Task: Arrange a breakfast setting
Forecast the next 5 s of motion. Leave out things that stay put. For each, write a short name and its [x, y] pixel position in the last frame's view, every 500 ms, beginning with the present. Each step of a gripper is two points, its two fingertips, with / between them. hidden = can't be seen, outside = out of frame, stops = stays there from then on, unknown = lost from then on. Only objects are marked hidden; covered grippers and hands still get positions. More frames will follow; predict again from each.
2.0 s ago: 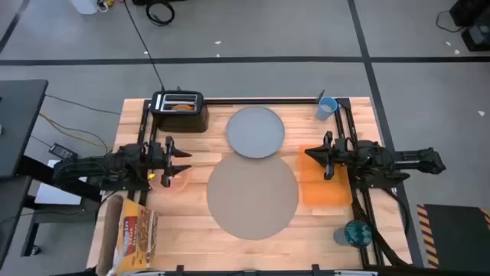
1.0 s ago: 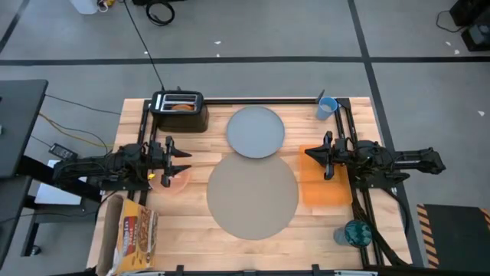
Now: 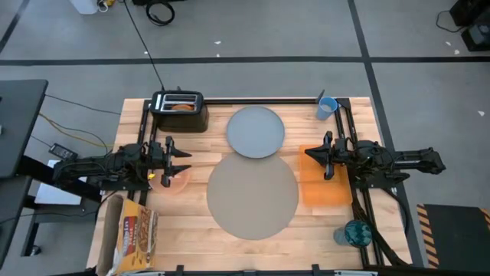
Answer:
robot's left gripper: [192, 156]/[191, 166] [192, 156]/[191, 166] [192, 156]/[191, 166] [192, 156]/[191, 166] [192, 156]/[191, 166] [191, 155]/[189, 163] [188, 149]/[186, 153] [200, 147]/[202, 149] [190, 170]/[193, 172] [182, 177]/[192, 178] [184, 178]/[192, 180]
robot's right gripper: [304, 151]/[304, 150] [304, 151]/[304, 150] [305, 149]/[305, 149] [309, 144]/[309, 144] [301, 151]/[301, 150] [304, 150]/[304, 150] [305, 148]/[305, 147] [301, 146]/[301, 146] [293, 147]/[293, 145] [284, 161]/[284, 153] [277, 164]/[278, 156]

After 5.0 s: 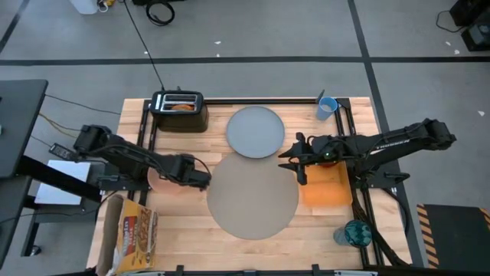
pink translucent bowl: [169, 174] [170, 173] [244, 165] [262, 168] [266, 175] stops
red-yellow apple: [329, 158] [329, 158] [329, 158] [329, 158] [329, 158] [329, 158] [329, 158] [312, 167] [318, 190] stops
robot's left gripper: [184, 178]/[192, 180] [190, 178]/[191, 178] [243, 188]/[243, 189] [263, 195]/[263, 196] [256, 193]/[256, 194] [253, 188]/[250, 196] [223, 160]/[225, 169] [221, 145]/[224, 153] [222, 143]/[225, 150] [219, 134]/[223, 142] [215, 136]/[219, 144]
robot's right gripper: [277, 164]/[278, 156] [284, 155]/[284, 146] [297, 159]/[297, 150] [310, 160]/[309, 151] [300, 162]/[299, 153] [294, 152]/[293, 142] [281, 152]/[278, 145] [278, 147]/[275, 143] [281, 147]/[280, 143] [276, 147]/[274, 141] [273, 147]/[271, 143]

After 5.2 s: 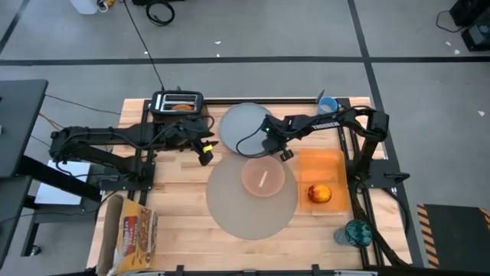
blue-gray plate: [247, 129] [250, 122] [252, 115] [248, 129] [231, 173] [218, 206] [219, 219] [222, 221] stops
robot's left gripper: [214, 135]/[218, 142] [214, 135]/[218, 143] [219, 130]/[223, 137] [208, 101]/[210, 108] [204, 104]/[206, 110] [209, 135]/[209, 143] [205, 168]/[202, 178] [203, 172]/[200, 183] [203, 176]/[201, 187] [195, 179]/[195, 189] [193, 179]/[193, 189]
robot's right gripper: [271, 147]/[269, 144] [270, 147]/[269, 146] [270, 141]/[270, 141] [274, 150]/[273, 150] [257, 200]/[257, 200] [239, 239]/[239, 239] [243, 245]/[242, 244] [244, 248]/[241, 245] [260, 213]/[259, 203] [290, 194]/[292, 185] [282, 181]/[283, 172]

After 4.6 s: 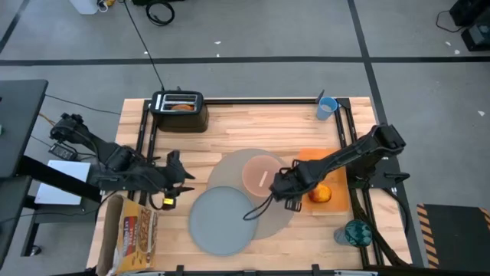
robot's left gripper: [194, 179]/[194, 189] [193, 179]/[194, 189] [200, 172]/[202, 182] [203, 172]/[205, 181] [206, 172]/[208, 182] [204, 173]/[206, 182] [201, 177]/[203, 186] [204, 168]/[207, 177] [205, 173]/[207, 181] stops
robot's right gripper: [292, 191]/[293, 182] [282, 179]/[283, 171] [263, 173]/[263, 165] [257, 190]/[256, 182] [253, 191]/[253, 182] [287, 177]/[287, 169] [279, 188]/[278, 180] [259, 177]/[260, 168] [266, 186]/[267, 178] [263, 191]/[263, 182] [267, 199]/[267, 191]

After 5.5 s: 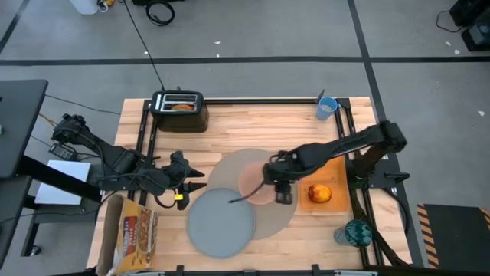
red-yellow apple: [319, 193] [319, 193] [319, 193] [319, 193] [317, 184] [292, 168] [255, 158] [233, 155] [233, 157] stops
robot's left gripper: [204, 176]/[206, 185] [204, 176]/[206, 185] [204, 176]/[206, 185] [204, 176]/[206, 185] [205, 176]/[206, 185] [210, 173]/[211, 183] [190, 154]/[191, 163] [187, 148]/[189, 156] [187, 147]/[190, 156] [188, 148]/[191, 156] [185, 137]/[189, 144]
robot's right gripper: [279, 188]/[279, 179] [306, 194]/[307, 187] [306, 196]/[306, 190] [306, 194]/[306, 192] [312, 189]/[312, 187] [293, 166]/[293, 165] [239, 154]/[240, 153] [230, 152]/[231, 151] [229, 155]/[230, 154] [228, 156]/[230, 152] [228, 150]/[231, 142]

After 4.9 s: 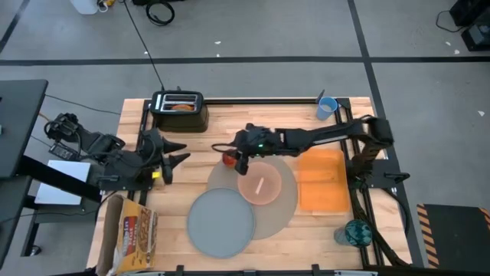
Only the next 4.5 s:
robot's left gripper: [187, 145]/[191, 152] [186, 118]/[191, 124] [187, 104]/[191, 108] [181, 101]/[182, 106] [180, 104]/[181, 111] [180, 102]/[181, 109] [180, 104]/[181, 110] [183, 108]/[183, 112] [183, 109]/[183, 110] [178, 98]/[178, 99]
robot's right gripper: [226, 153]/[229, 145] [243, 148]/[245, 139] [265, 124]/[268, 113] [280, 121]/[282, 110] [281, 121]/[283, 110] [280, 118]/[282, 107] [277, 119]/[278, 109] [276, 115]/[278, 105] [279, 110]/[281, 99] [284, 99]/[288, 89]

